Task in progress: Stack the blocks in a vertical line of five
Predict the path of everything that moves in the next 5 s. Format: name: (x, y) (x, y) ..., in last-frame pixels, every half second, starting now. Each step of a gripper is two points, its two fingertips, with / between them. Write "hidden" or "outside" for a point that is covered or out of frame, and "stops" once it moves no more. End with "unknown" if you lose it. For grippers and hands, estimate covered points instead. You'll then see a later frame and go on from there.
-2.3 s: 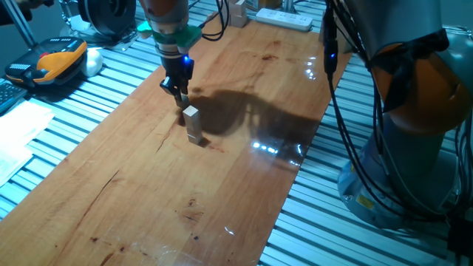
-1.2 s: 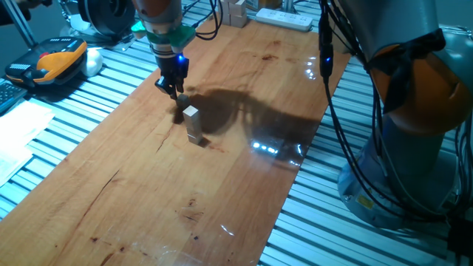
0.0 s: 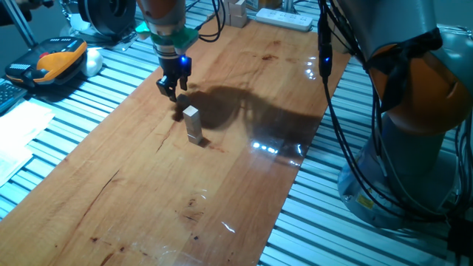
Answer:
small wooden cube: (183, 101) (183, 101) (183, 101) (183, 101) (183, 101) (183, 101) (183, 101) (183, 101) (181, 99) (178, 95) (176, 93)

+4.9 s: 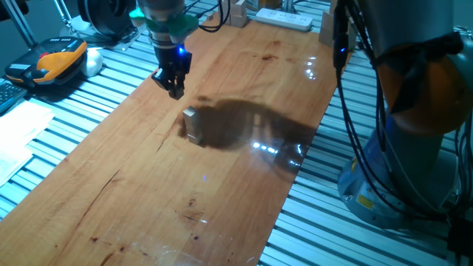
small wooden cube: (176, 92) (177, 94) (180, 95) (183, 95) (182, 95) (185, 97) (187, 101) (188, 104) stops
gripper: (173, 94)/(180, 88) (173, 96)/(181, 91) (177, 95)/(184, 90) (179, 97)/(187, 91) (179, 97)/(186, 91) (181, 99)/(189, 93) (183, 103)/(191, 96) (183, 107)/(191, 101) stops

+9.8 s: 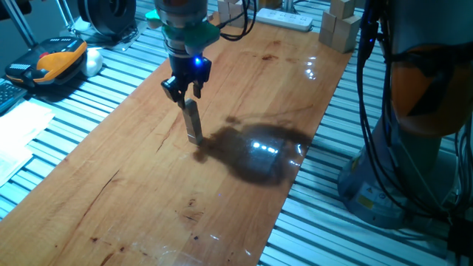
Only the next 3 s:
gripper: (183, 106)/(196, 97) (181, 100)/(194, 92) (183, 84)/(185, 82) (180, 76)/(180, 76) stops

